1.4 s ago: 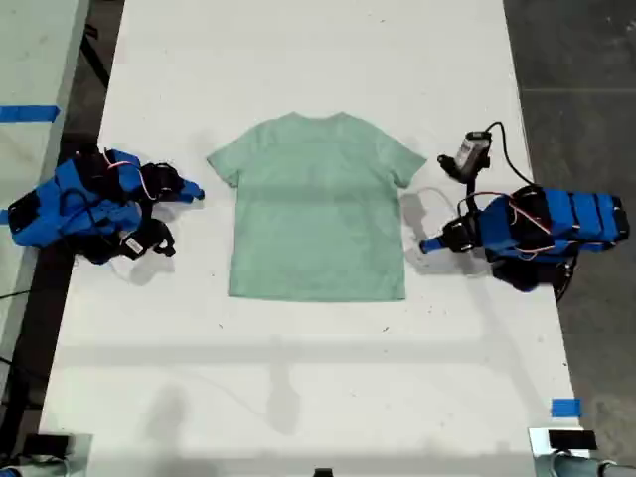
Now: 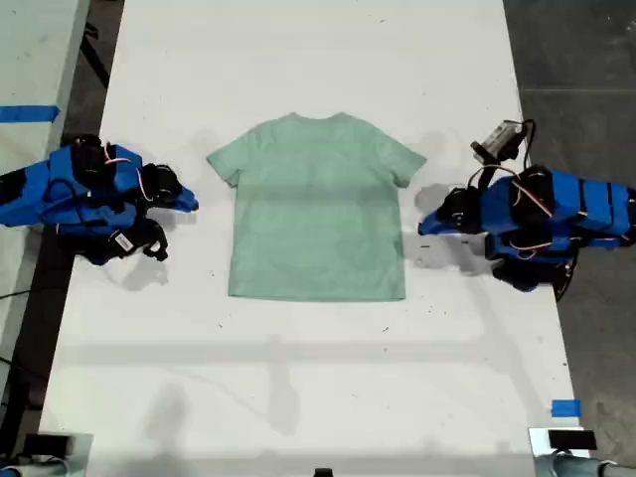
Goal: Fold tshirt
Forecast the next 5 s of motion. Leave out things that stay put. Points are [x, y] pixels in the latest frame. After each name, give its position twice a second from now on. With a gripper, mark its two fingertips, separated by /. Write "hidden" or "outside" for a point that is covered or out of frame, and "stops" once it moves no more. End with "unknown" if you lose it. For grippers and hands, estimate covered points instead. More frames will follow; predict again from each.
left gripper: [197, 206]/[195, 209] [195, 179]/[192, 183] [193, 153]/[189, 156] [191, 126]/[186, 130] [192, 126]/[187, 130] [193, 127]/[188, 131] [194, 129]/[189, 133] [197, 131]/[190, 134] [199, 133]/[190, 136] [233, 132]/[202, 137] [257, 141]/[219, 146]
right gripper: [418, 230]/[422, 233] [411, 199]/[427, 204] [404, 169]/[432, 175] [396, 139]/[437, 146] [403, 161]/[432, 163] [415, 158]/[420, 158] [392, 137]/[399, 138] [367, 137]/[389, 140] [343, 136]/[379, 143] [348, 154]/[389, 161] [363, 171]/[402, 178]

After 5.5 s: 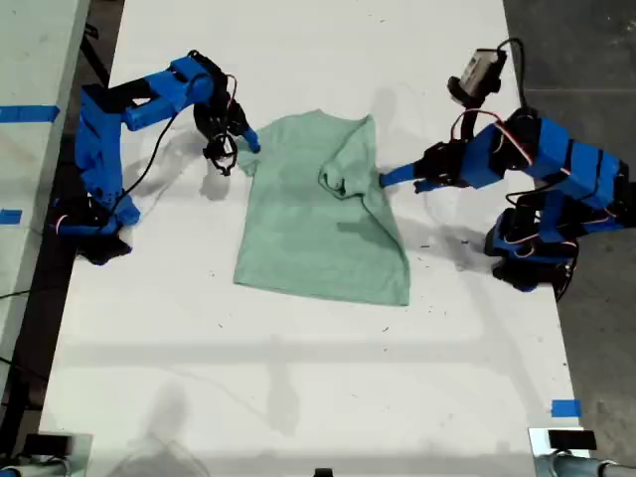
mint green t-shirt: [318, 210] [305, 204] [309, 205] [309, 207] [309, 207] [309, 207] [309, 207] [313, 207] [317, 208] [320, 209] [312, 206]
left gripper: [257, 150]/[229, 153] [233, 150]/[229, 152] [271, 127]/[266, 129] [311, 163]/[298, 164] [288, 134]/[256, 132] [251, 178]/[213, 175] [239, 207]/[200, 203] [240, 212]/[202, 208] [244, 215]/[206, 211] stops
right gripper: [381, 182]/[415, 190] [390, 185]/[418, 192] [390, 188]/[418, 195] [390, 191]/[418, 197] [388, 191]/[418, 198] [392, 204]/[425, 208] [389, 222]/[427, 220] [390, 231]/[417, 229] [394, 239]/[405, 237] [390, 237]/[394, 237] [356, 236]/[361, 236]

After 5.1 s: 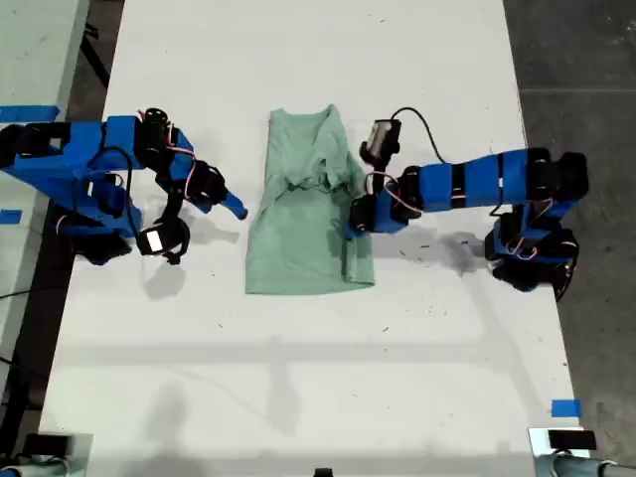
mint green t-shirt: [310, 206] [303, 204] [303, 204] [303, 204] [301, 204] [293, 204] stops
left gripper: [245, 216]/[208, 212] [245, 217]/[208, 212] [248, 218]/[211, 213] [257, 227]/[223, 222] [258, 237]/[237, 234] [249, 229]/[245, 228] [267, 223]/[263, 222] [301, 231]/[291, 228] [298, 224]/[271, 217] [261, 212]/[224, 206] [216, 219]/[180, 218]
right gripper: [348, 236]/[353, 236] [300, 243]/[336, 243] [317, 234]/[358, 232] [343, 229]/[385, 227] [342, 233]/[384, 231] [341, 237]/[383, 235] [342, 238]/[383, 236] [344, 239]/[385, 237] [347, 240]/[387, 238] [352, 239]/[391, 239] [362, 236]/[400, 240]

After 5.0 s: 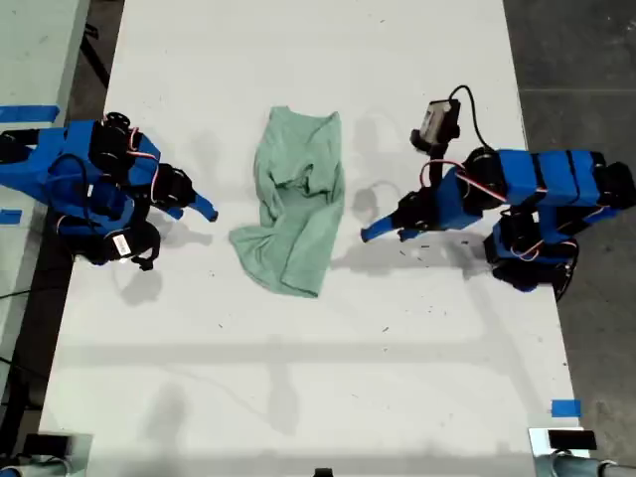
left gripper: [216, 219]/[180, 218] [230, 228]/[194, 225] [244, 237]/[223, 233] [230, 225]/[223, 223] [257, 240]/[245, 236] [293, 262]/[272, 253] [265, 246]/[237, 236] [217, 230]/[189, 227] [214, 239]/[185, 236] [244, 246]/[211, 239] [269, 257]/[244, 250]
right gripper: [362, 236]/[400, 240] [353, 247]/[392, 247] [344, 251]/[384, 249] [344, 252]/[384, 250] [347, 252]/[386, 250] [351, 252]/[390, 250] [352, 252]/[391, 250] [354, 249]/[393, 250] [353, 250]/[392, 250] [333, 256]/[371, 253] [310, 270]/[336, 264]

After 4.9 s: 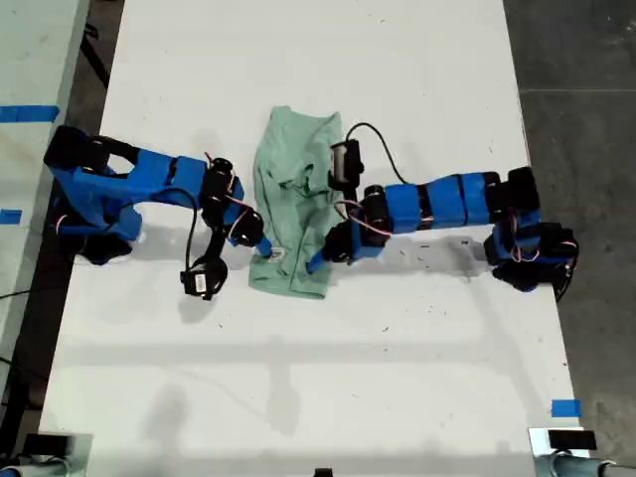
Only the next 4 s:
mint green t-shirt: [297, 202] [297, 202] [299, 219] [314, 248] [316, 209] [316, 188] [311, 182] stops
left gripper: [268, 255]/[238, 247] [273, 262]/[267, 260] [274, 277]/[270, 276] [274, 293]/[270, 293] [287, 192]/[283, 193] [288, 152]/[278, 153] [282, 114]/[247, 110] [217, 182]/[205, 183] [203, 216]/[201, 219]
right gripper: [308, 269]/[339, 262] [318, 273]/[323, 272] [336, 286]/[340, 284] [357, 303]/[361, 302] [348, 207]/[352, 207] [356, 172]/[366, 172] [350, 159]/[388, 158] [414, 211]/[425, 215] [419, 255]/[422, 258]

